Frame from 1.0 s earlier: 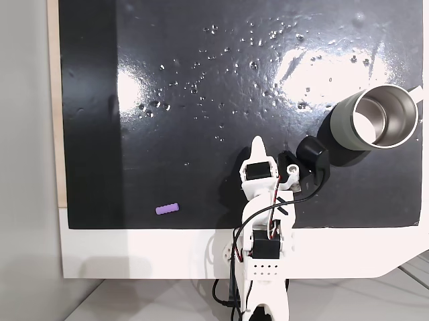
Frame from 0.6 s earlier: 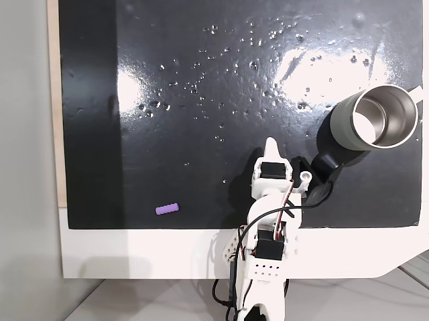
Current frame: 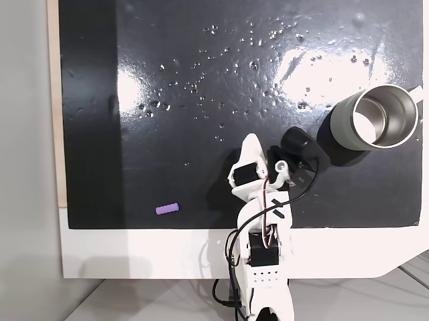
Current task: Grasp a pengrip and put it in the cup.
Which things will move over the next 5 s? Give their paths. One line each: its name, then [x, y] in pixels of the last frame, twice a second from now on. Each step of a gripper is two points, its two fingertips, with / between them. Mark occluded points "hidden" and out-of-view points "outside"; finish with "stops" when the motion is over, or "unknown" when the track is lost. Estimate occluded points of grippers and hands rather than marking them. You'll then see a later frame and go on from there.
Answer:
purple pen grip: [167, 209] [167, 209] hidden hidden [167, 209] [167, 209] [167, 209] [167, 209] [167, 206] [167, 197] [166, 197]
gripper: [250, 135]/[250, 135] [191, 151]/[191, 151] [164, 171]/[164, 171] [156, 188]/[144, 205] [167, 209]/[161, 235] [164, 197]/[159, 224] [162, 191]/[157, 217] [171, 199]/[168, 224] [171, 196]/[168, 215] [170, 195]/[169, 197] [169, 189]/[169, 190]

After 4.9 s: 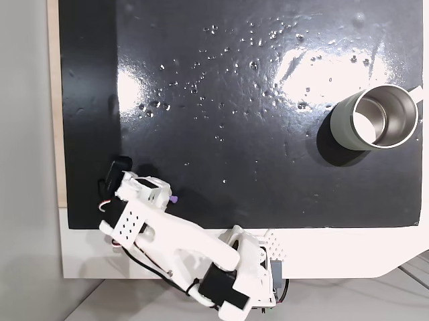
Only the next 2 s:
gripper: [169, 195]/[168, 196] [192, 159]/[191, 160] [295, 98]/[294, 98] [396, 109]/[395, 109] [420, 109]/[419, 108]

